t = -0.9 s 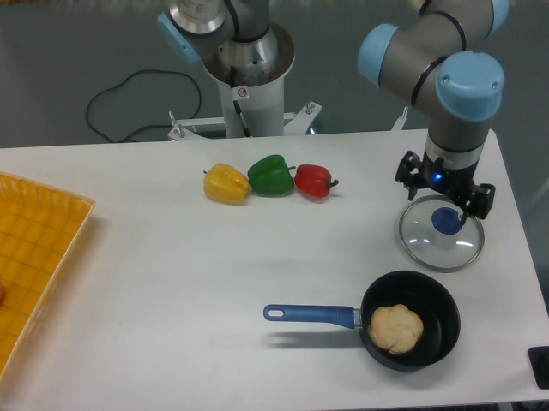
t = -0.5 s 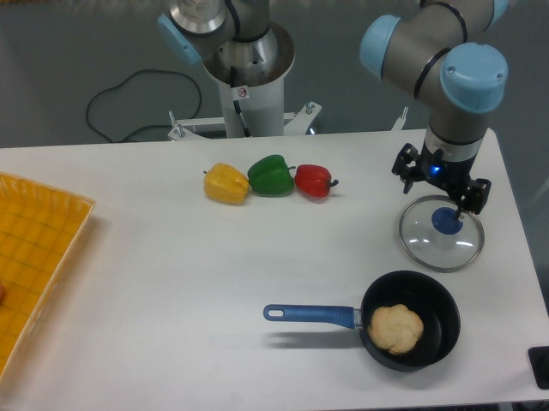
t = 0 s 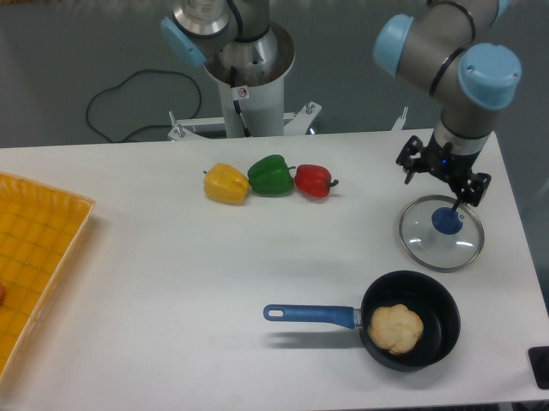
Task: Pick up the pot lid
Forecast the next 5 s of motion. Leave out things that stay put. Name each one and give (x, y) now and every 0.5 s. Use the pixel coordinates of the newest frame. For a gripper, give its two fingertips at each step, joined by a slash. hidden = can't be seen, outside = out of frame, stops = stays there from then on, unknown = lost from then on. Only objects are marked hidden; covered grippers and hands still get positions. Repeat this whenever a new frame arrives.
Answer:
gripper: (452, 208)/(409, 183) (461, 206)/(421, 179) (471, 225)/(439, 191) (465, 233)/(442, 196) (461, 231)/(441, 194) (461, 238)/(440, 201) (460, 244)/(440, 207) (459, 243)/(439, 207) (455, 241)/(436, 206) (452, 237)/(438, 211) (451, 235)/(438, 213)

